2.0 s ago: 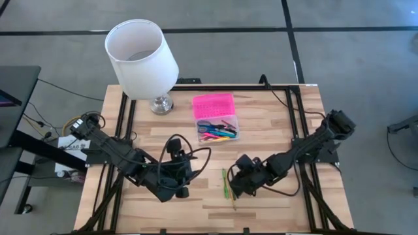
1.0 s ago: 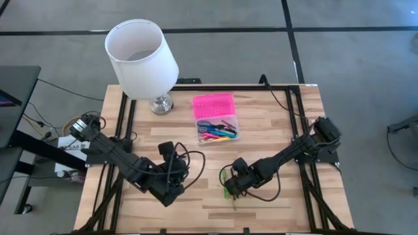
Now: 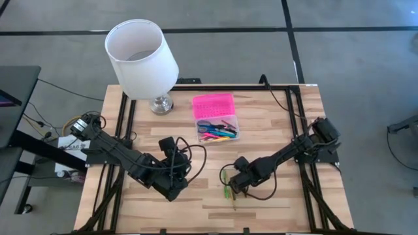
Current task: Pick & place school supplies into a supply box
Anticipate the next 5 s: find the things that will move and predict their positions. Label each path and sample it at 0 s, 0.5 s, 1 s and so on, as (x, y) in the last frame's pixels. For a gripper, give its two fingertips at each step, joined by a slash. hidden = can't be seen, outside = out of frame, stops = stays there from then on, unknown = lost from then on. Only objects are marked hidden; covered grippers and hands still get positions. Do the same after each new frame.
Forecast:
black marker: hidden hidden hidden hidden hidden hidden hidden (244, 163) hidden (217, 126) (218, 127)
robot's left gripper: (188, 151)/(191, 160) (188, 151)/(191, 160) (188, 146)/(192, 155) (190, 145)/(195, 154) (192, 143)/(197, 152) (191, 144)/(195, 153) (192, 140)/(196, 149) (192, 141)/(196, 150) (189, 150)/(194, 159) stops
robot's right gripper: (243, 181)/(246, 178) (247, 186)/(249, 184) (250, 190)/(253, 188) (253, 188)/(253, 188) (254, 185)/(254, 185) (256, 183)/(256, 183) (256, 179)/(256, 179) (250, 160)/(251, 159) (235, 136)/(235, 135) (225, 129)/(225, 128) (227, 129)/(228, 127)

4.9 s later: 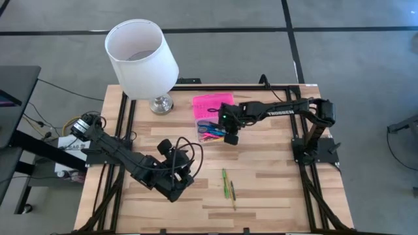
robot's left gripper: (189, 151)/(194, 159) (190, 156)/(194, 165) (206, 164)/(206, 175) (215, 168)/(216, 177) (217, 164)/(218, 173) (221, 174)/(222, 183) (231, 182)/(231, 191) (227, 181)/(227, 189) stops
robot's right gripper: (226, 130)/(227, 128) (225, 131)/(227, 127) (229, 151)/(231, 146) (245, 175)/(248, 170) (251, 183)/(254, 179) stops

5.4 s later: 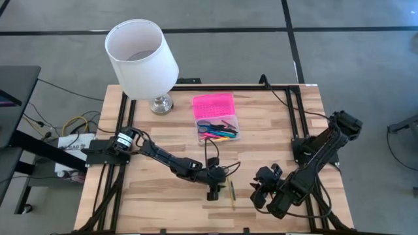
light green pen: (223, 178) (228, 172) (231, 168) (231, 168) (231, 168) (231, 168) (231, 168) (231, 168) (227, 168) hidden hidden
robot's left gripper: (223, 179)/(223, 188) (219, 174)/(218, 183) (225, 161)/(224, 170) (229, 160)/(228, 168) (229, 160)/(227, 168) (229, 163)/(227, 171) (227, 161)/(226, 170) (229, 163)/(227, 171) (222, 166)/(221, 168) (215, 166)/(215, 168) (213, 167)/(214, 171)

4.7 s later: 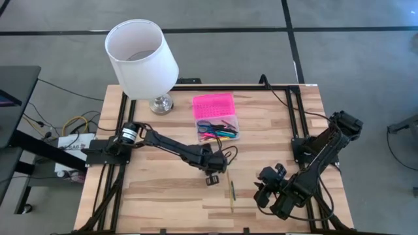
robot's left gripper: (212, 166)/(212, 168) (213, 167)/(214, 172) (216, 163)/(217, 168) (217, 164)/(218, 169) (214, 166)/(215, 171) (217, 168)/(218, 173) (220, 167)/(220, 172) (217, 169)/(218, 172) (217, 168)/(217, 169) (225, 162)/(225, 162) (224, 133)/(224, 134)

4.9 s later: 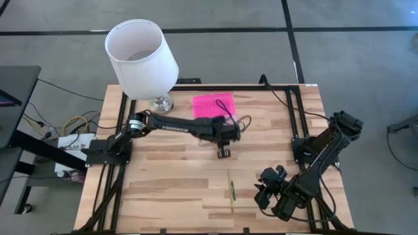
yellow pencil: (230, 191) (230, 191) (230, 191) (230, 191) (230, 191) (230, 191) (230, 191) (224, 194) (197, 204) (192, 207) (191, 207)
robot's left gripper: (227, 139)/(227, 140) (216, 120)/(217, 123) (215, 128)/(216, 136) (212, 144)/(212, 154) (194, 144)/(195, 155) (189, 146)/(191, 157) (189, 147)/(190, 158) (186, 150)/(188, 160) (174, 165)/(173, 175) (172, 170)/(172, 180) (171, 171)/(173, 180)
robot's right gripper: (255, 185)/(258, 181) (253, 187)/(256, 183) (247, 185)/(250, 181) (237, 189)/(240, 186) (233, 192)/(236, 190) (234, 191)/(236, 190) (233, 194)/(235, 193) (240, 192)/(242, 191) (245, 191)/(245, 191) (250, 187)/(250, 187) (244, 174)/(244, 174)

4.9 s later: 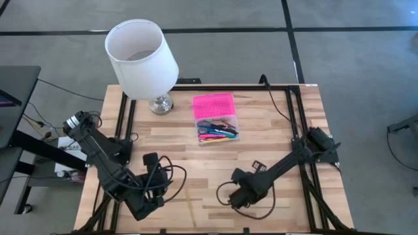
yellow pencil: (191, 207) (191, 207) (191, 207) (191, 207) (191, 207) (191, 207) (191, 207) (192, 203) (192, 198) (192, 192) (197, 186)
robot's left gripper: (171, 170)/(173, 180) (173, 170)/(176, 180) (175, 168)/(178, 177) (175, 167)/(178, 176) (185, 177)/(182, 186) (190, 187)/(183, 194) (193, 192)/(186, 197) (194, 200)/(187, 204) (192, 201)/(189, 203) (192, 190)/(192, 191) (195, 184)/(195, 186)
robot's right gripper: (248, 180)/(248, 180) (229, 143)/(229, 143) (221, 125)/(221, 125) (221, 124)/(222, 121) (217, 142)/(217, 137) (228, 160)/(230, 154) (246, 178)/(250, 173) (250, 183)/(253, 179) stops

